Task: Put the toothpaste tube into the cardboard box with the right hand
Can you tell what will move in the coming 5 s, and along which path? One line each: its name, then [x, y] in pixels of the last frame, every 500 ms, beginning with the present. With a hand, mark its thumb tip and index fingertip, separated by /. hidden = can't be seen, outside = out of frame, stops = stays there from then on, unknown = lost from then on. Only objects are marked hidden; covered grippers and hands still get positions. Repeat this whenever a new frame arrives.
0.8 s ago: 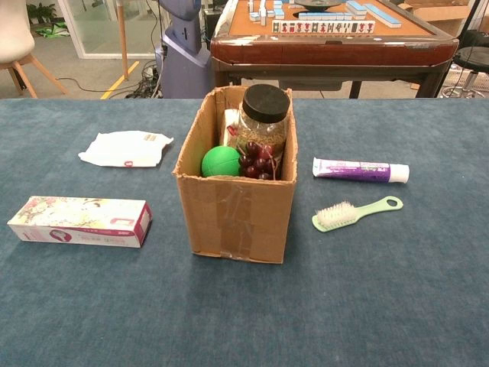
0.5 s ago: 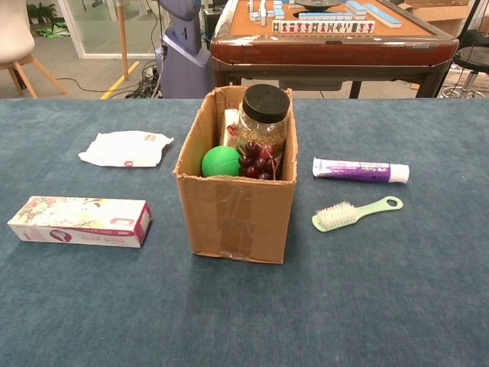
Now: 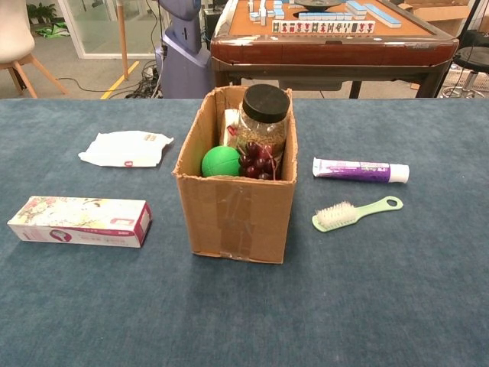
purple toothpaste tube: [361, 171] [361, 171] [361, 171] [361, 171] [361, 171] [360, 170] [362, 165] [371, 130] [374, 72] [350, 52] [313, 85]
right robot hand: outside [454, 159]/[441, 126] [419, 170]/[406, 139] [392, 180]/[380, 151] [376, 186]/[364, 157] [363, 182]/[353, 160] [358, 171]/[351, 155] [365, 136]/[359, 118] [367, 80]/[358, 58] [344, 63]/[329, 41] [310, 95]/[291, 76]

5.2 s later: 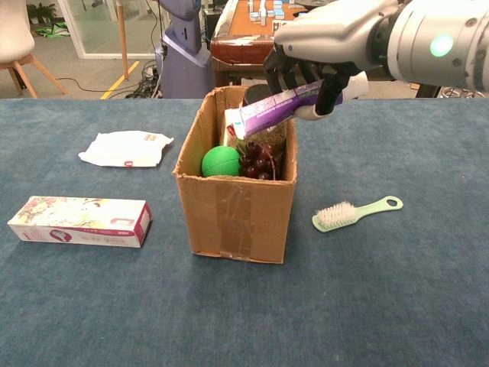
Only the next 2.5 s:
purple toothpaste tube: [300, 102] [264, 111] [256, 153] stops
right robot hand: [296, 112]/[277, 94] [263, 121]/[243, 102] [265, 131]/[230, 92] [277, 119]/[238, 73] outside outside

